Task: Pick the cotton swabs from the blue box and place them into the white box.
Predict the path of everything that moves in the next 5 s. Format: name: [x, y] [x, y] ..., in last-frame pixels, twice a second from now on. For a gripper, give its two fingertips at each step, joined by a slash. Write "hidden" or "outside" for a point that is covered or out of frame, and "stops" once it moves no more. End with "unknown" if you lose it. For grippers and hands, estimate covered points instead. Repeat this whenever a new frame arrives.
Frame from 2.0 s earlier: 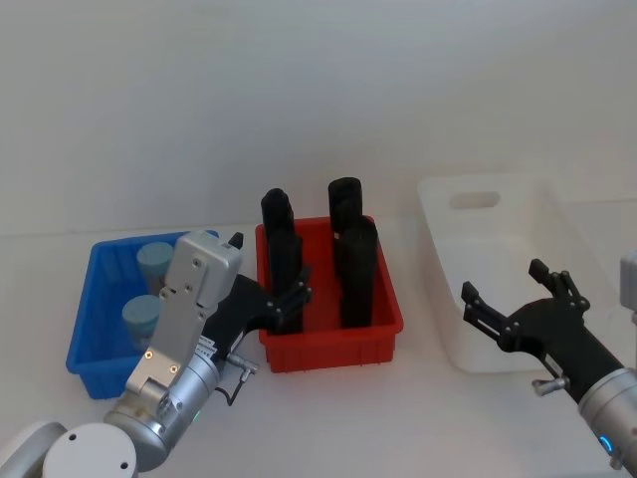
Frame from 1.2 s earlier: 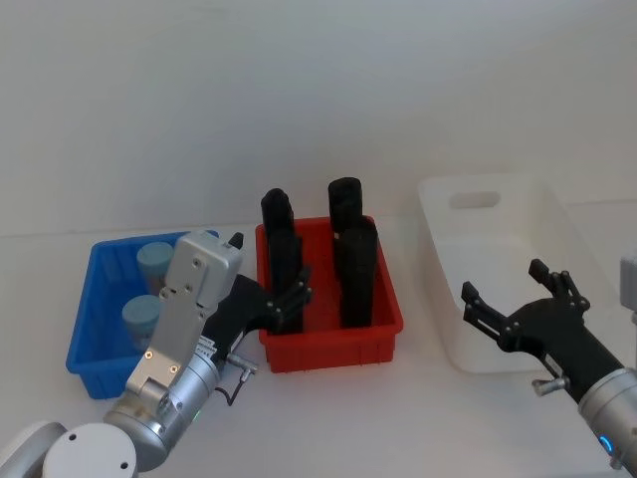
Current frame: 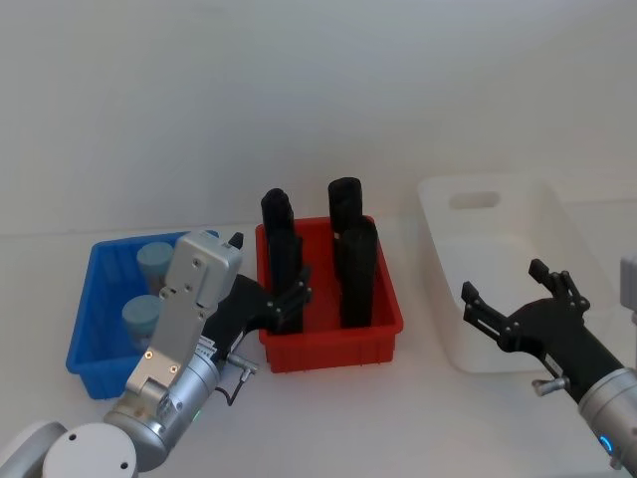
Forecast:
cotton swab jar with light blue lid: [146, 324] [146, 324] [146, 324] hidden [146, 324] [146, 324] [146, 324] [146, 324] [148, 320] [159, 303] [169, 286]
robot's left gripper: [242, 238]/[307, 269] [239, 235]/[303, 265] [209, 238]/[272, 264] [162, 257]/[224, 278] [129, 280]/[190, 295] [118, 290]/[178, 303] [121, 298]/[179, 309] [120, 304]/[176, 315] [126, 306]/[167, 313] [128, 292]/[167, 300] [151, 258]/[191, 271]

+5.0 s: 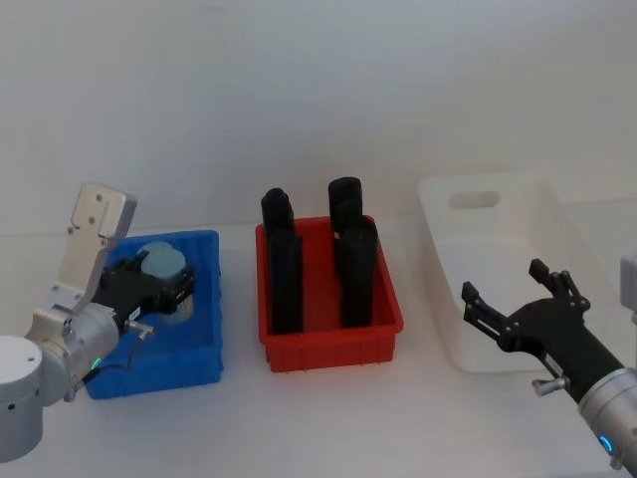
cotton swab jar with light blue lid: [169, 286] [218, 269] [262, 263] [285, 261] [293, 261] [296, 262] [297, 262] [297, 262] [297, 262] [296, 262] [291, 262]
robot's left gripper: [151, 258]/[191, 271] [198, 236]/[236, 254] [250, 226]/[286, 249] [275, 224]/[310, 248] [282, 223]/[316, 248] stops
robot's right gripper: [467, 288]/[531, 265] [467, 288]/[531, 265] [467, 288]/[531, 265] [467, 288]/[531, 265] [445, 294]/[506, 265] [392, 308]/[448, 266] [324, 327]/[371, 274] [293, 323]/[339, 270] [286, 308]/[333, 261] [276, 291]/[317, 253] [274, 283]/[305, 256]

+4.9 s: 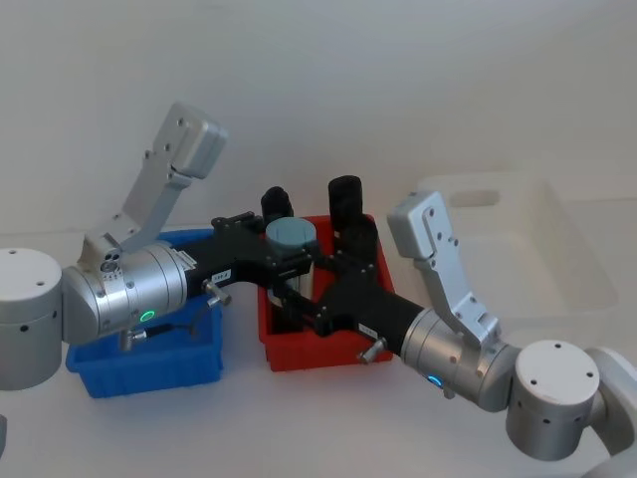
cotton swab jar with light blue lid: [292, 262] [289, 262] [306, 260] [373, 250] [446, 241] [479, 292] [497, 296] [483, 293] stops
robot's left gripper: [284, 223]/[318, 248] [277, 219]/[326, 254] [276, 218]/[326, 255] [276, 218]/[326, 255] [276, 218]/[326, 255] [276, 218]/[326, 255] [276, 218]/[326, 255] [276, 218]/[326, 255] [276, 218]/[326, 255] [276, 219]/[326, 255] [268, 223]/[322, 260]
robot's right gripper: [275, 284]/[306, 256] [273, 283]/[305, 255] [290, 280]/[322, 253] [353, 267]/[387, 244] [430, 255]/[466, 237] [456, 252]/[492, 237] [468, 249]/[504, 236] [468, 236]/[513, 219] [466, 230]/[523, 208] [467, 230]/[525, 207] [468, 251]/[528, 228]

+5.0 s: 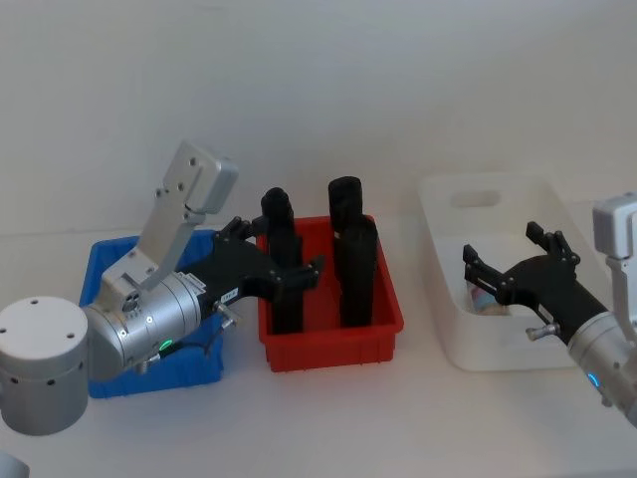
black roll of garbage bags: [357, 277] [357, 277] [357, 277] [357, 277] [357, 277] [357, 277] [357, 277] [357, 277] [356, 276] [355, 275] [355, 260]
robot's left gripper: [268, 223]/[322, 260] [257, 229]/[316, 264] [245, 236]/[309, 268] stops
robot's right gripper: [468, 251]/[528, 228] [467, 276]/[530, 254] [467, 288]/[531, 265] [467, 288]/[531, 265] [465, 286]/[529, 263] [447, 276]/[507, 251] [408, 268]/[460, 238] [366, 264]/[410, 231] [342, 264]/[382, 231] [333, 258]/[360, 236] [334, 241]/[353, 225]

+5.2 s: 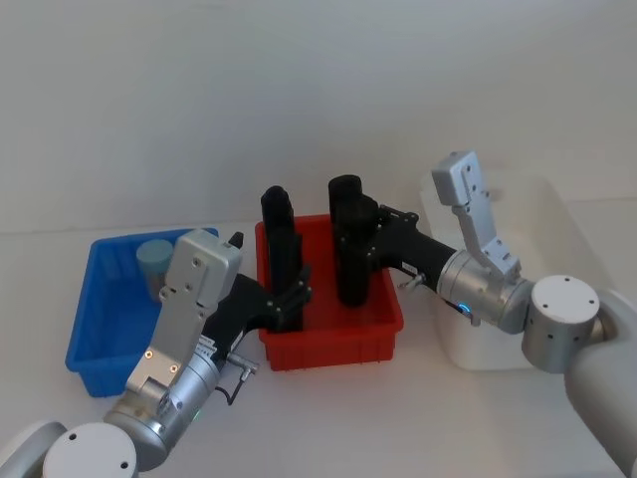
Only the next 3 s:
cotton swab jar with light blue lid: hidden [486, 293] [486, 293] [490, 294] [496, 294] [502, 294] [508, 293]
black roll of garbage bags: [355, 250] [380, 206] [444, 193] [486, 240] [493, 273] [488, 276] [484, 279]
robot's right gripper: [336, 226]/[356, 210] [364, 180]/[387, 165] [433, 156]/[460, 145] [480, 176]/[510, 167] [477, 198]/[532, 183] stops

